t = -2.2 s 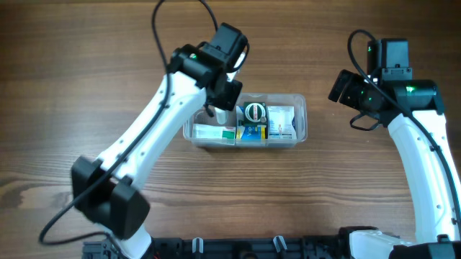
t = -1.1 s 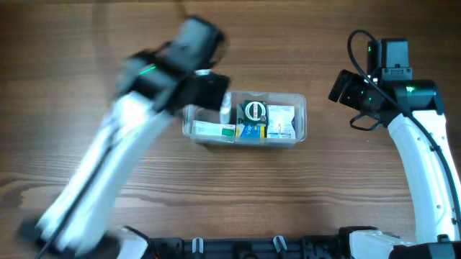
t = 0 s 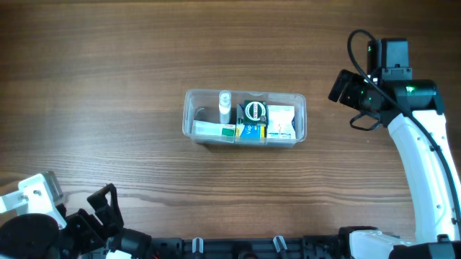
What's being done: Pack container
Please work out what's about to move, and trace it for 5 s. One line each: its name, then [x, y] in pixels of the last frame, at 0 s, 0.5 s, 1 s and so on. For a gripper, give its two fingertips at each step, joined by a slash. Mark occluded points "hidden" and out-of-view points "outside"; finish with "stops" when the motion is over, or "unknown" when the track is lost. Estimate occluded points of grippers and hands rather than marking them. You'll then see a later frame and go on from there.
robot's left gripper: [67, 204]/[115, 186] [73, 184]/[119, 166] [113, 173]/[147, 159] [132, 169]/[163, 160] stops
robot's right gripper: [338, 89]/[375, 104] [338, 89]/[375, 105] [338, 89]/[375, 105] [338, 89]/[375, 105] [338, 89]/[375, 104] [338, 89]/[375, 104] [338, 89]/[375, 104] [343, 86]/[381, 103] [361, 103]/[411, 106] [332, 143]/[373, 140] [324, 145]/[362, 143]

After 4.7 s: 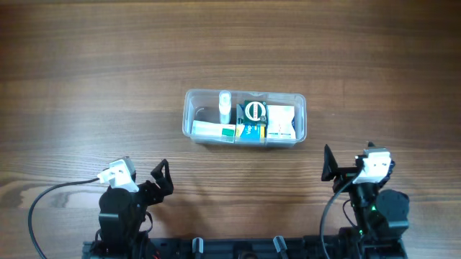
robot's left gripper: [135, 171]/[165, 162] [135, 171]/[165, 162] [135, 171]/[165, 162] [135, 171]/[165, 162] [135, 171]/[165, 162] [111, 149]/[143, 137] [107, 143]/[139, 132] [110, 146]/[142, 135] [95, 136]/[128, 126] [99, 137]/[132, 127] [110, 143]/[141, 133]
robot's right gripper: [327, 146]/[367, 144] [326, 140]/[365, 138] [328, 132]/[368, 130] stops

